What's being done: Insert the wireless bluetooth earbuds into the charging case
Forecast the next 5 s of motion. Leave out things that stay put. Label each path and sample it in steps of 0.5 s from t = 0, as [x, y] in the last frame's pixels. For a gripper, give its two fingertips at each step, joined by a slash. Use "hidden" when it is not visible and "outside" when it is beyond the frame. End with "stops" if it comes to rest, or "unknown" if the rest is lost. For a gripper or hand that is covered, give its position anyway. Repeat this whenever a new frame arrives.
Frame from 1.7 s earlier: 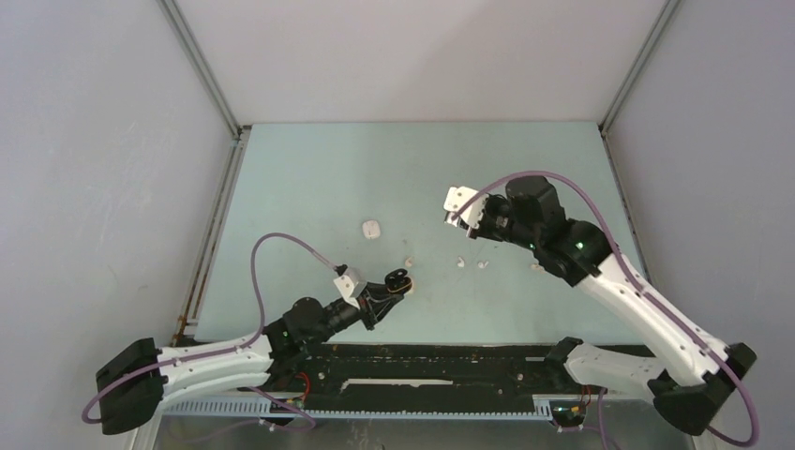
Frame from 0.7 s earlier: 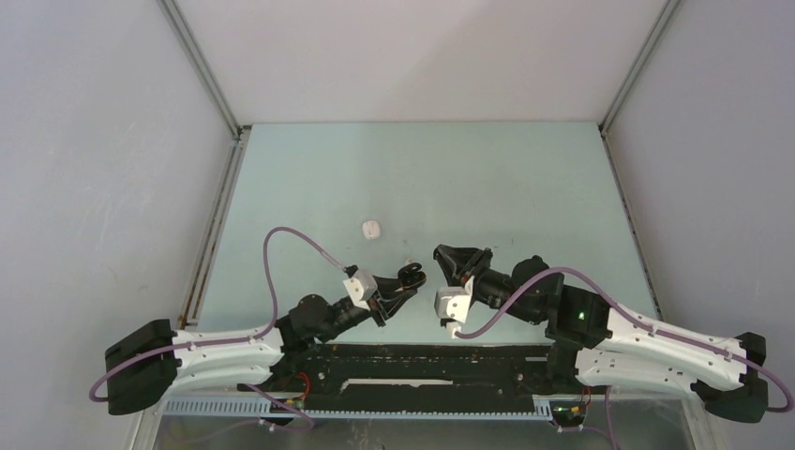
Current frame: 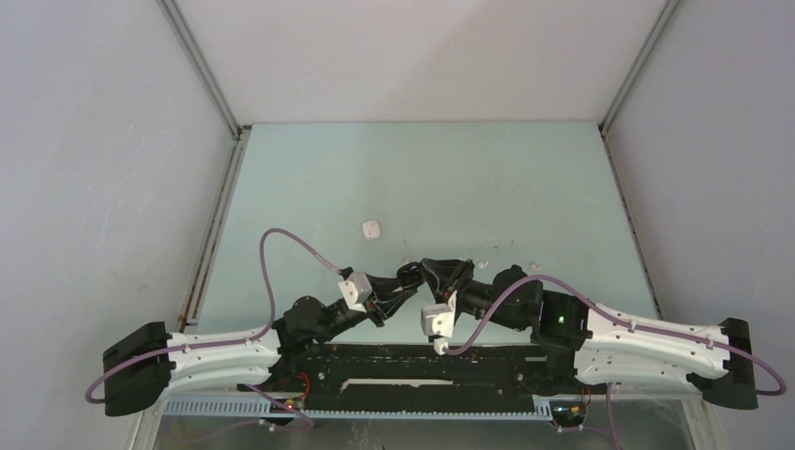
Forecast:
robot's right gripper: [421, 267]/[421, 262] [420, 269]/[420, 264] [419, 269]/[419, 265] [419, 271]/[418, 267] [420, 279]/[419, 269] [432, 276]/[430, 249] [458, 266]/[459, 252] [447, 280]/[446, 264] [439, 279]/[439, 270] [437, 284]/[437, 276] [438, 285]/[438, 279]

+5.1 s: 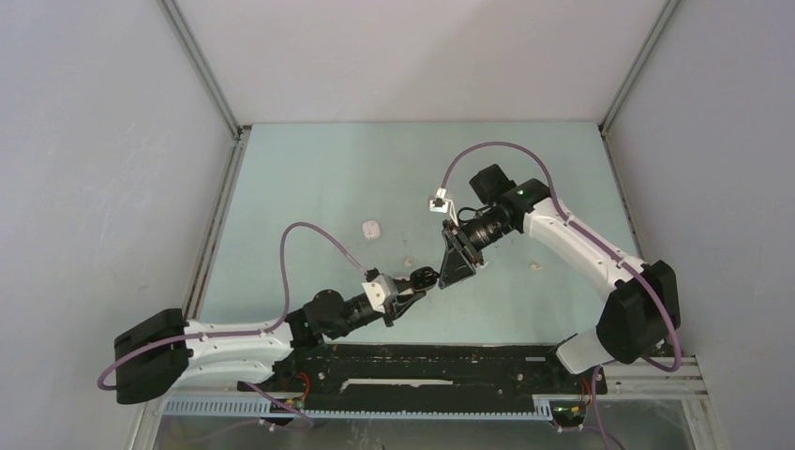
black charging case: [424, 278] [424, 277] [427, 280] [432, 289] [436, 297] stops
robot's left gripper: [422, 285]/[425, 291] [424, 283]/[427, 288] [425, 284]/[428, 289] [432, 299]/[434, 305] stops
robot's right gripper: [439, 286]/[439, 279] [438, 296]/[439, 290] [453, 301]/[452, 292] [464, 289]/[461, 275] [455, 296]/[450, 270] [450, 303]/[444, 277] [445, 305]/[440, 280] [438, 303]/[434, 278] [442, 297]/[438, 271] [441, 316]/[434, 288] [482, 273]/[492, 240]

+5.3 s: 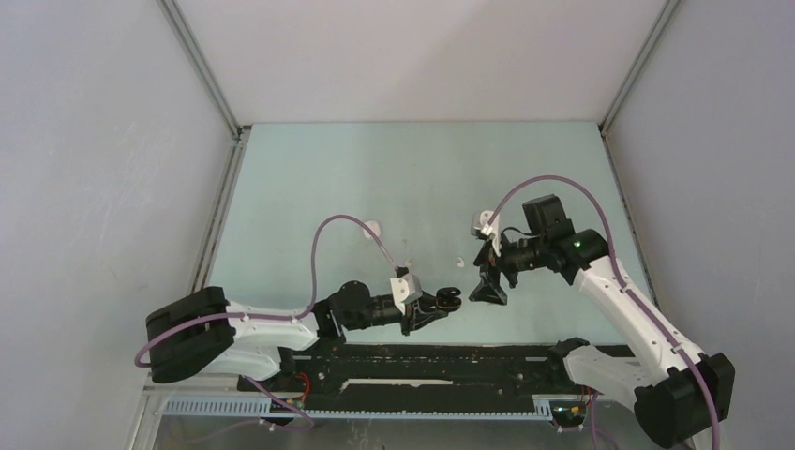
black charging case: [448, 298] [453, 301] [456, 300] [447, 274] [460, 252] [454, 246] [445, 247] [436, 249] stops
robot's left gripper: [446, 306]/[448, 312] [450, 309]/[451, 315] [452, 306]/[454, 312] [443, 284]/[445, 289] [459, 252]/[462, 254] [454, 253]/[458, 253] [444, 255]/[450, 254] [425, 256]/[435, 256] [395, 255]/[425, 263] [384, 265]/[414, 280] [370, 275]/[402, 286]
robot's right gripper: [469, 297]/[473, 265] [460, 315]/[455, 280] [461, 321]/[455, 286] [473, 301]/[474, 265] [473, 273]/[485, 244] [480, 259]/[498, 234] stops

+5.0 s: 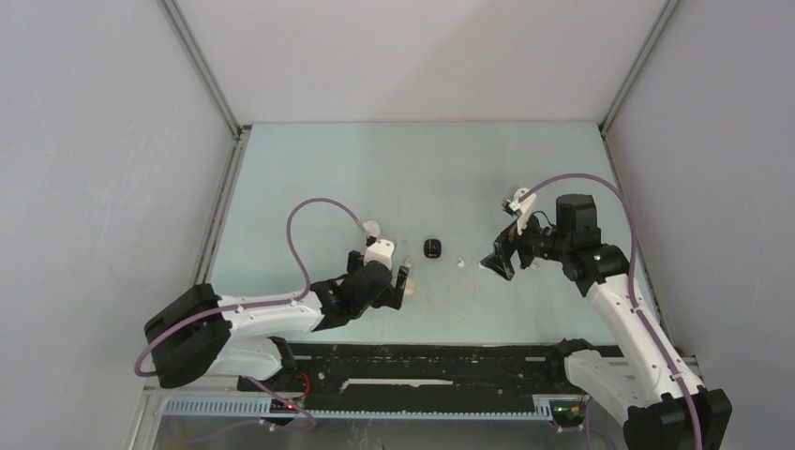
beige charging case: [404, 286] [404, 286] [405, 287] [415, 294] [425, 302] [433, 303] [441, 303] [447, 303] hidden hidden hidden
robot's left gripper: [370, 275]/[401, 286] [400, 263]/[400, 263] [396, 272]/[396, 272] [404, 285]/[408, 287] [411, 295]/[416, 300] [423, 301]/[431, 310] [434, 303]/[444, 315] [396, 291]/[416, 305] [373, 284]/[400, 289] stops
robot's right gripper: [482, 260]/[500, 235] [483, 261]/[501, 235] [483, 262]/[501, 236] [483, 262]/[501, 236] [484, 263]/[501, 236] [483, 263]/[500, 237] [486, 260]/[505, 234] [460, 287]/[473, 265] [444, 313]/[453, 288] [444, 318]/[451, 296] [447, 311]/[452, 296]

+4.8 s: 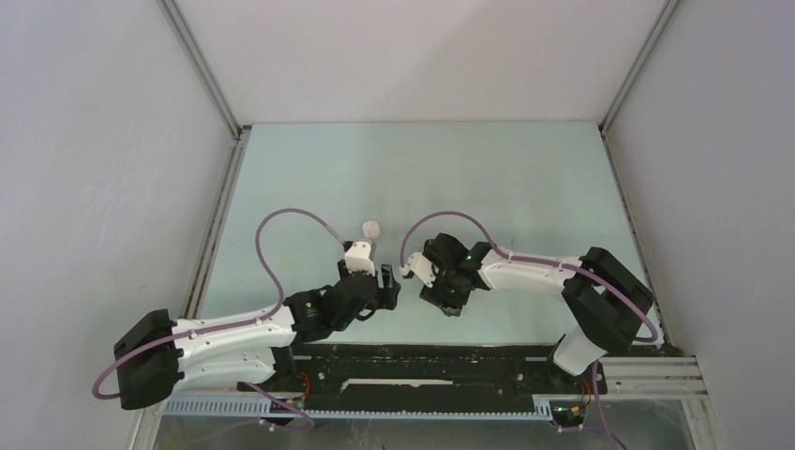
beige charging case: hidden hidden [451, 283] [451, 288] [451, 291] [451, 311] [449, 313] [447, 314] [448, 318] stops
robot's left gripper: [372, 281]/[398, 284] [394, 284]/[416, 288] [432, 290]/[441, 292] [445, 292]/[450, 292] [449, 290]/[450, 290] [445, 308]/[446, 311] [449, 314]/[450, 321] [448, 314]/[449, 320] [444, 312]/[446, 324] [447, 320]/[451, 336] [449, 317]/[453, 331]
robot's right gripper: [447, 311]/[452, 297] [447, 295]/[452, 279] [452, 291]/[456, 274] [451, 298]/[453, 281] [450, 300]/[452, 283] [460, 297]/[461, 276] [457, 321]/[455, 305] [454, 320]/[453, 311] [458, 324]/[456, 316] stops

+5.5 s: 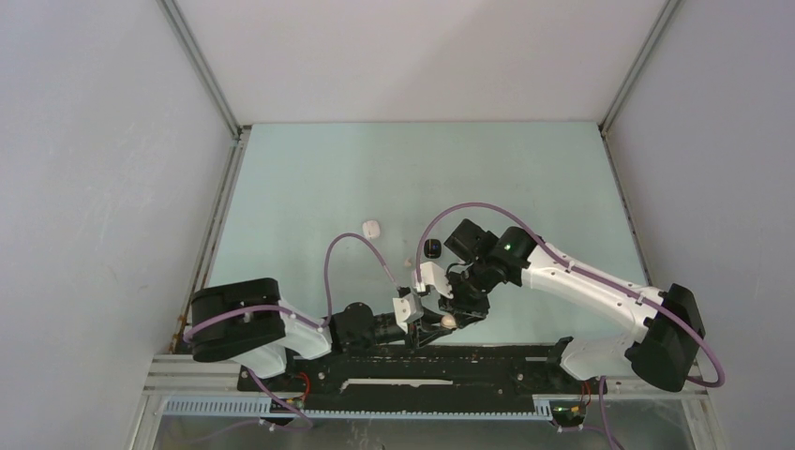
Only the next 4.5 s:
robot's right gripper: [458, 325]/[457, 317] [459, 325]/[457, 317] [454, 306]/[453, 296] [491, 263]/[493, 259] [536, 253]/[539, 251] [545, 257]/[549, 254] [541, 268]/[545, 265] [530, 275]/[534, 271] stops

